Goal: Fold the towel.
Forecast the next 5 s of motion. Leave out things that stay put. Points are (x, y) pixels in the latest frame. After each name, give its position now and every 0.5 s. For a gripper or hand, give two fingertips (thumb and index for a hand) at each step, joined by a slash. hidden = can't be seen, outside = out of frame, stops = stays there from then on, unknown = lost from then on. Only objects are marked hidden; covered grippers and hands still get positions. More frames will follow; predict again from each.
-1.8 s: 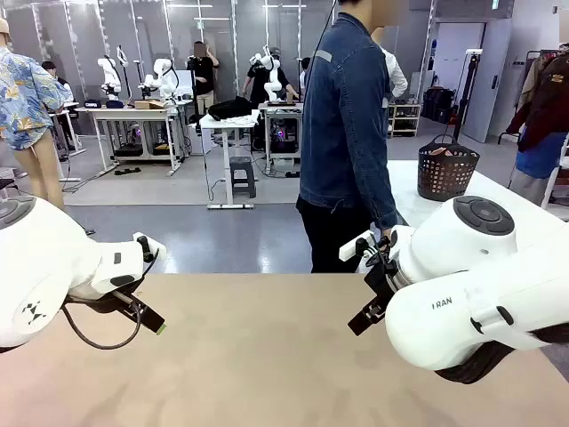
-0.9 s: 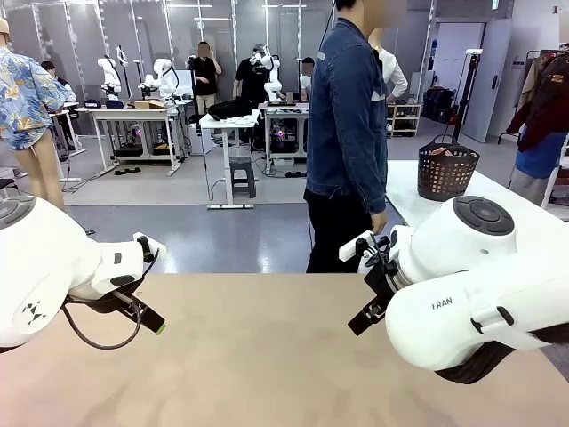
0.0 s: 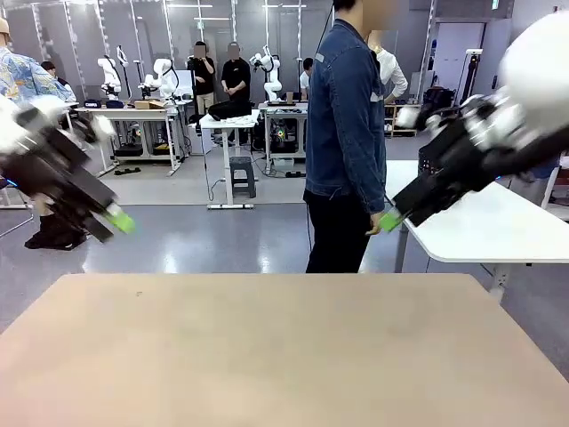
black perforated basket: (446, 171) (446, 171) (446, 171) (446, 171) (446, 171) (446, 171) (445, 170) (437, 170) (401, 181) (359, 209) (388, 254)
pink towel: hidden (444, 168) (444, 168) (444, 168) (444, 168) (444, 168) (442, 168) (435, 171) (398, 181) (355, 205) (382, 248)
hand on the left: (381, 229)/(371, 234) (381, 230)/(370, 235) (381, 230)/(370, 236) (380, 231)/(369, 237) (381, 231)/(369, 238) (397, 210)/(391, 216) (426, 171)/(430, 180) (429, 161)/(435, 174) (369, 162)/(381, 178) (316, 178)/(324, 196) (338, 207)/(344, 232)
hand on the right: outside outside outside outside outside outside outside (409, 151)/(416, 149) (381, 157)/(390, 158) (361, 177)/(366, 179) (399, 211)/(407, 212)
robot's left gripper: (136, 239)/(116, 244) outside/(5, 202) outside outside stops
robot's right gripper: (407, 228)/(379, 233) (505, 219)/(505, 188) outside outside stops

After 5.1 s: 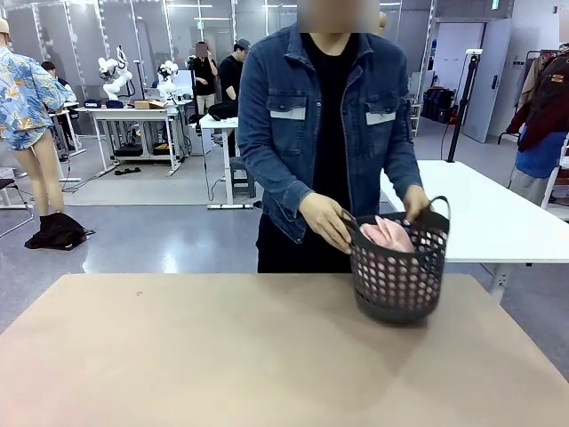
black perforated basket: (397, 264) (404, 268) (410, 272) (415, 275) stops
pink towel: (391, 257) (384, 229) (377, 202) (354, 198) (266, 288) (250, 295) (250, 284) (254, 271) (272, 258) (280, 242) (258, 230)
hand on the left: (346, 213)/(352, 239) (348, 193)/(354, 215) (351, 173)/(355, 190) (340, 170)/(341, 186) (274, 230)/(262, 264) (264, 235)/(255, 257) (263, 228)/(258, 235) (229, 247)/(217, 257) (256, 226)/(254, 238) (260, 200)/(267, 214) (193, 168)/(200, 180)
hand on the right: (409, 218)/(418, 219) (415, 220)/(427, 225) (422, 222)/(436, 231) (427, 224)/(443, 236) (429, 225)/(445, 239) (354, 226)/(365, 246) (278, 226)/(281, 251) (302, 202)/(297, 218) (295, 165)/(297, 173) (318, 145)/(315, 154) (334, 163)/(327, 174)

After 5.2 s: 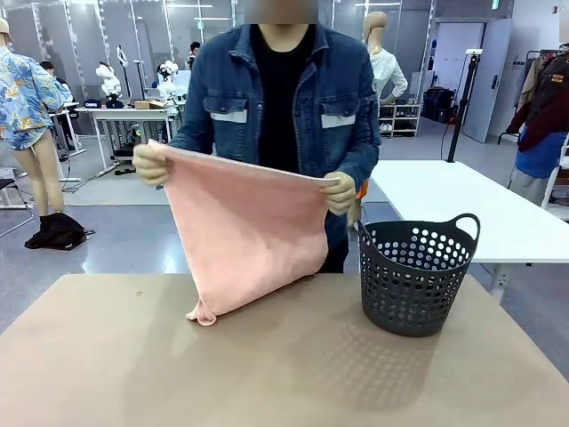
pink towel: (244, 227) (246, 233) (247, 235) (252, 235) (258, 234) (260, 234) (259, 233) (258, 232) (256, 230) stops
hand on the left: (160, 149)/(166, 158) (136, 167)/(140, 178) (131, 172)/(137, 185) (133, 171)/(140, 184) (139, 168)/(146, 181) (139, 168)/(145, 181) (136, 167)/(142, 180) (133, 165)/(138, 179) (132, 163)/(137, 176) (131, 161)/(135, 173) (129, 161)/(132, 179)
hand on the right: (327, 177)/(321, 189) (347, 173)/(340, 190) (356, 167)/(349, 181) (365, 166)/(359, 180) (373, 165)/(369, 181) (377, 165)/(374, 181) (379, 163)/(377, 180) (380, 161)/(379, 177) (380, 158)/(378, 174) stops
robot's left gripper: outside outside outside outside outside outside (28, 132)/(46, 88) (96, 135)/(114, 92) (120, 140)/(135, 99) (149, 161)/(162, 122) (159, 182)/(172, 146)
robot's right gripper: outside outside outside outside outside outside (481, 92)/(489, 127) (411, 92)/(424, 132) (370, 104)/(384, 143) (350, 136)/(360, 170) (340, 158)/(350, 191)

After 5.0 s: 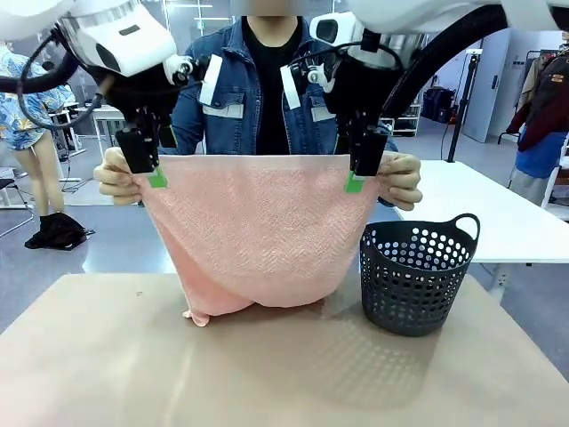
hand on the left: (129, 161)/(132, 179) (128, 161)/(131, 179) (130, 157)/(132, 167) (129, 157)/(132, 167) (123, 160)/(124, 173) (147, 194)/(146, 209) (178, 237)/(176, 252) (209, 280)/(205, 294) (207, 269)/(207, 282) (206, 258)/(209, 269) (203, 231)/(208, 241)
hand on the right: (384, 157)/(378, 170) (383, 158)/(378, 171) (383, 156)/(379, 165) (385, 157)/(379, 167) (387, 160)/(391, 172) (375, 188)/(377, 202) (359, 222)/(356, 238) (342, 257)/(335, 274) (342, 253)/(335, 268) (342, 249)/(334, 262) (343, 229)/(336, 241)
robot's left gripper: (159, 182)/(172, 146) (171, 189)/(172, 184) (171, 192)/(172, 189) stops
robot's right gripper: (340, 158)/(350, 191) (339, 184)/(342, 197) (342, 191)/(342, 193) stops

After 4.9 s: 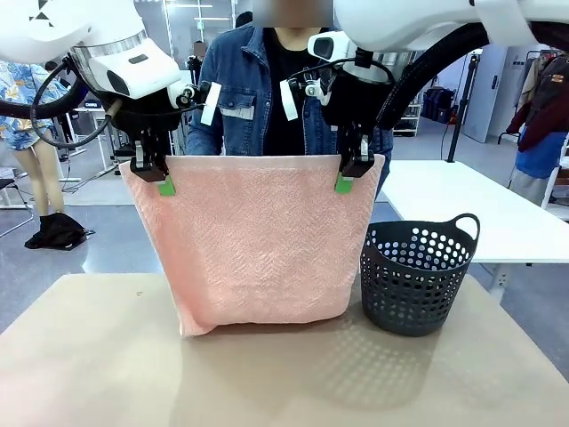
pink towel: (256, 238) (256, 217) (256, 196) (255, 243) (258, 254) (258, 254) (259, 253) (260, 250) (261, 243) (264, 235) (263, 233)
hand on the left: (204, 249)/(210, 259) (197, 161)/(201, 170) (189, 73)/(192, 81) (132, 142)/(122, 165) (132, 147)/(136, 154) (133, 147)/(137, 156) (134, 148)/(138, 159) (134, 146)/(140, 156) (134, 138)/(141, 145) (134, 130)/(142, 138) (131, 125)/(133, 133)
hand on the right: (341, 246)/(333, 257) (351, 165)/(345, 175) (360, 85)/(357, 93) (376, 148)/(391, 166) (379, 149)/(373, 158) (380, 148)/(373, 157) (381, 147)/(373, 156) (383, 141)/(371, 152) (386, 129)/(369, 143) (388, 122)/(376, 134) (388, 118)/(380, 131)
robot's left gripper: (170, 192)/(170, 192) (170, 192)/(170, 192) (170, 192)/(170, 192) (170, 192)/(170, 192) (170, 192)/(170, 191) (170, 192)/(170, 191) (164, 190)/(170, 168) (149, 149)/(156, 117) (152, 146)/(159, 106) (166, 152)/(173, 114) (182, 161)/(185, 144)
robot's right gripper: (340, 191)/(340, 191) (340, 191)/(340, 191) (340, 191)/(340, 191) (340, 191)/(340, 191) (340, 191)/(340, 191) (340, 191)/(340, 191) (338, 169)/(344, 194) (345, 123)/(351, 158) (342, 115)/(348, 153) (337, 121)/(342, 156) (337, 139)/(340, 165)

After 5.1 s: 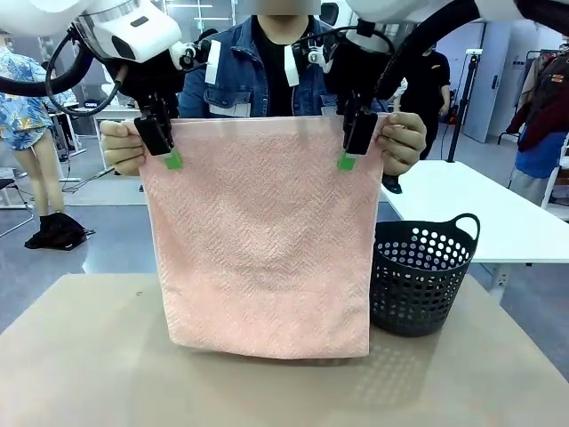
pink towel: (262, 233) (260, 226) (257, 228) (254, 223) (254, 212) (256, 194) (256, 184) (255, 181) stops
hand on the left: (131, 124)/(131, 133) (128, 120)/(128, 127) (127, 119)/(127, 126) (152, 197)/(163, 213) (180, 257)/(189, 275) (182, 217)/(185, 233) (160, 157)/(155, 175) (131, 120)/(118, 141) (133, 122)/(148, 140) stops
hand on the right: (389, 117)/(380, 130) (387, 115)/(379, 127) (383, 116)/(375, 129) (351, 206)/(335, 231) (336, 256)/(329, 273) (340, 215)/(341, 230) (357, 160)/(359, 174) (380, 125)/(384, 139) (377, 122)/(363, 135) stops
robot's right gripper: (338, 147)/(340, 165) (337, 151)/(339, 166) (335, 159)/(335, 160) stops

